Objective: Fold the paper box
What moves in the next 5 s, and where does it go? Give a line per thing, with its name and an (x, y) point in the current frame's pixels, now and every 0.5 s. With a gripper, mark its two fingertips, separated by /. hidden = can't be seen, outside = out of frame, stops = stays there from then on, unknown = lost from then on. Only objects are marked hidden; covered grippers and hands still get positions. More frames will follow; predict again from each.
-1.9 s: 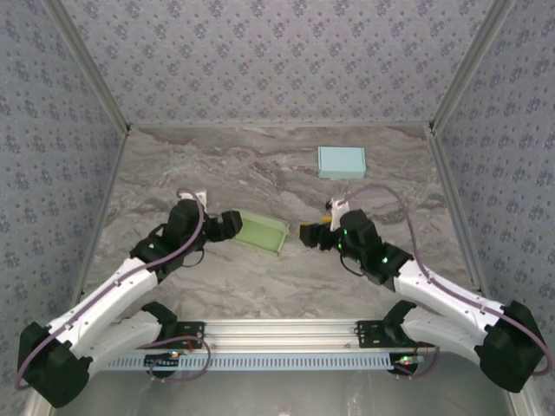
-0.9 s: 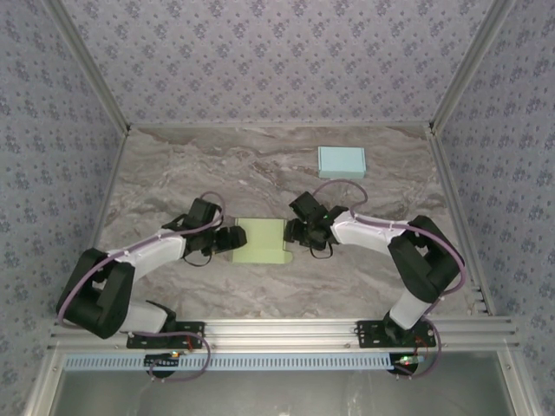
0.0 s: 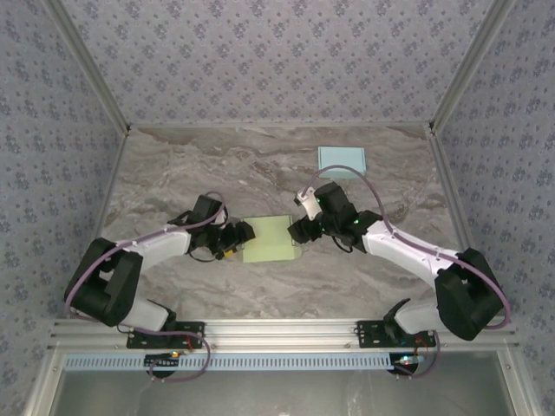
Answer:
green paper box: (269, 238) (271, 235) (273, 232) (272, 230) (271, 228) (282, 231) (291, 233) (299, 234) stops
robot's left gripper: (236, 250)/(253, 238) (231, 240)/(244, 233) (246, 233)/(250, 230) (246, 232)/(249, 229) (242, 233)/(248, 226) (246, 217)/(266, 231) (266, 229)/(275, 261) (277, 229)/(282, 250) (277, 227)/(281, 241) (282, 233)/(284, 248) (278, 231)/(280, 246)
robot's right gripper: (291, 228)/(308, 215) (297, 222)/(314, 212) (293, 218)/(310, 213) (284, 217)/(298, 227) (278, 219)/(285, 227) (290, 225)/(295, 235) (305, 226)/(309, 237) (306, 228)/(310, 240) (313, 220)/(321, 242) (336, 212)/(350, 230) (325, 222)/(338, 217)

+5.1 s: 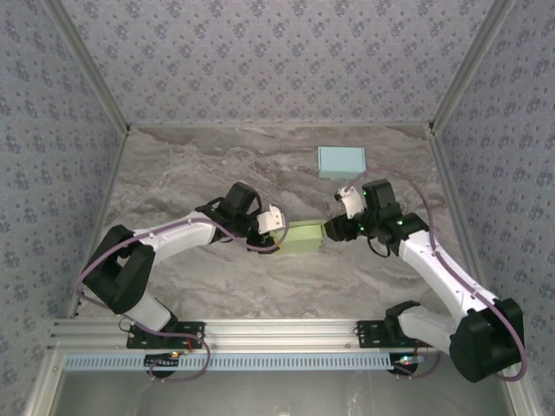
green paper box: (299, 237) (299, 237) (299, 234) (295, 232) (293, 230) (292, 226) (291, 222) stops
robot's left gripper: (278, 231)/(280, 245) (279, 229)/(282, 244) (279, 229)/(282, 242) (278, 227)/(282, 241) (273, 219)/(282, 238) (256, 209)/(275, 222) (245, 197)/(266, 206) (254, 194)/(270, 202) (262, 195)/(275, 202) (268, 200)/(272, 202) (269, 202)/(270, 203)
robot's right gripper: (325, 226)/(337, 220) (325, 226)/(330, 223) (320, 224)/(324, 222) (318, 220)/(320, 220) (321, 220)/(322, 220) (322, 221)/(323, 221) (322, 221)/(323, 221) (321, 220)/(322, 220) stops

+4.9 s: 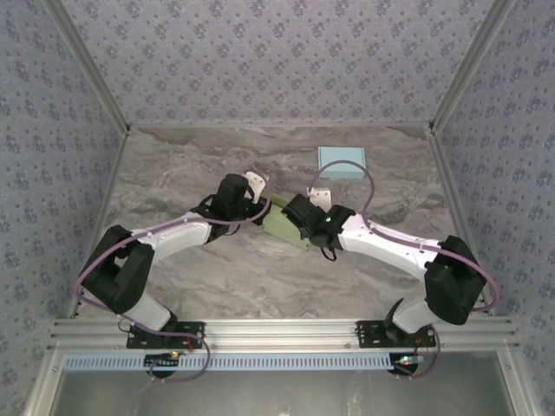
robot's right gripper: (317, 222)/(319, 222) (309, 223)/(313, 224) (310, 223)/(312, 224) (312, 224)/(313, 224) (310, 225)/(311, 225) (306, 230)/(308, 230) (305, 226)/(321, 230) (307, 235)/(332, 214) (307, 236)/(320, 209) (309, 236)/(322, 207) (301, 231)/(314, 204)

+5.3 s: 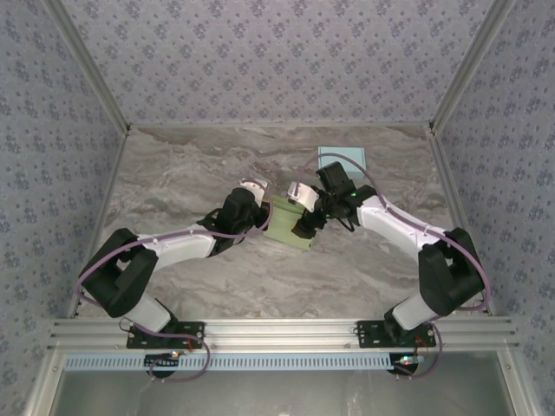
green paper box: (290, 223) (291, 224) (290, 224) (289, 225) (287, 227) (285, 229) (285, 230) (286, 229) (286, 227) (283, 226) (279, 222)
robot's left gripper: (270, 204)/(270, 204) (270, 204)/(270, 204) (265, 206)/(272, 208) (236, 191)/(262, 199) (238, 202)/(262, 206) (246, 208)/(266, 211) (246, 213)/(265, 217) (247, 210)/(266, 214) (247, 209)/(266, 213) (247, 209)/(267, 213) (218, 203)/(242, 200)
robot's right gripper: (293, 227)/(303, 204) (296, 224)/(301, 212) (297, 222)/(300, 211) (296, 224)/(298, 212) (292, 229)/(292, 217) (292, 228)/(291, 216) (293, 235)/(292, 218) (297, 225)/(300, 206) (300, 223)/(305, 208) (292, 233)/(293, 210) (291, 231)/(290, 216)

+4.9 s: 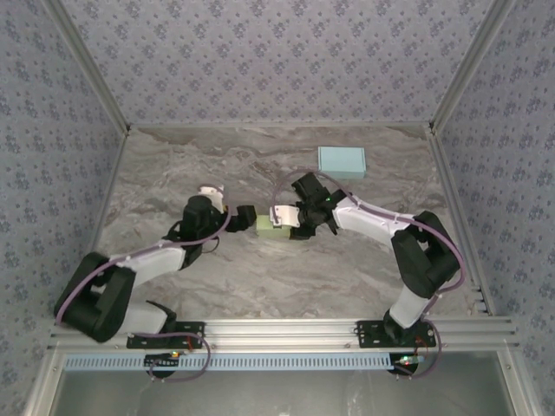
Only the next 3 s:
green paper box: (279, 226) (280, 208) (280, 189) (280, 174) stops
robot's left gripper: (231, 209)/(254, 208) (186, 206)/(212, 195) (158, 221)/(188, 209) (163, 208)/(195, 206) (167, 206)/(198, 207) (164, 204)/(193, 204) (165, 200)/(193, 200)
robot's right gripper: (291, 233)/(291, 219) (291, 201)/(292, 187) (288, 192)/(290, 166) (294, 204)/(307, 172) (371, 217)/(404, 214) (374, 206)/(403, 207) (370, 200)/(400, 201)

